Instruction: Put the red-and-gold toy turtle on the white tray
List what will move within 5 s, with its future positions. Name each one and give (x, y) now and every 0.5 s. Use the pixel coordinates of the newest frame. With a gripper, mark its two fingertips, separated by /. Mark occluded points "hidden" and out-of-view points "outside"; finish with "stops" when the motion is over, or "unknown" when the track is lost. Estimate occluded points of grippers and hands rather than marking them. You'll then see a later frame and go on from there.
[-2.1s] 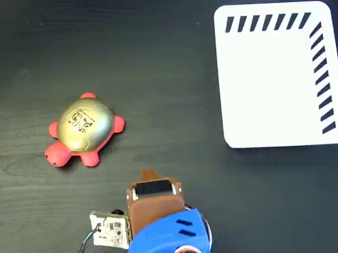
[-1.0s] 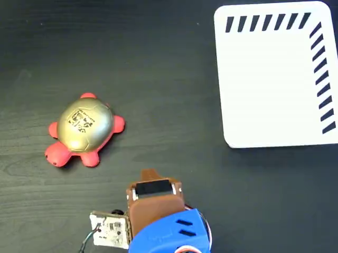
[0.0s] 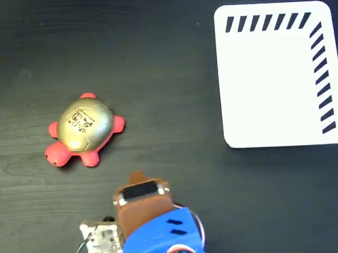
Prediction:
red-and-gold toy turtle: (84, 130) (84, 130) hidden (84, 130) (84, 130) (84, 130) (84, 130) (84, 130) (83, 122) (92, 88) (124, 31)
brown robot gripper: (133, 173)/(140, 172) (98, 160)/(105, 157) (86, 128)/(93, 124) (80, 133)/(94, 127) (75, 140)/(112, 122) (71, 142)/(117, 117) (69, 144)/(117, 115) (69, 144)/(111, 115) (66, 134)/(105, 105) (73, 97)/(117, 74) (108, 35)/(158, 24)

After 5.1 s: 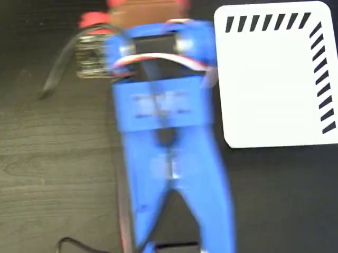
red-and-gold toy turtle: (133, 16) (205, 39) (270, 57) (269, 59) (268, 62) (269, 66) stops
brown robot gripper: (117, 19)/(169, 11) (193, 48)/(237, 30) (262, 70)/(299, 44) (262, 72)/(299, 47) (262, 75)/(299, 50) (258, 71)/(305, 53) (254, 43)/(302, 33) (220, 25)/(257, 22) (166, 82)/(183, 81) (142, 135)/(149, 134) (148, 160)/(155, 159)

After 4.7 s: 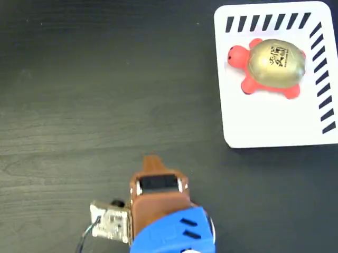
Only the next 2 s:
brown robot gripper: (148, 157)/(155, 156) (148, 163)/(155, 162) (147, 166)/(155, 165) stops

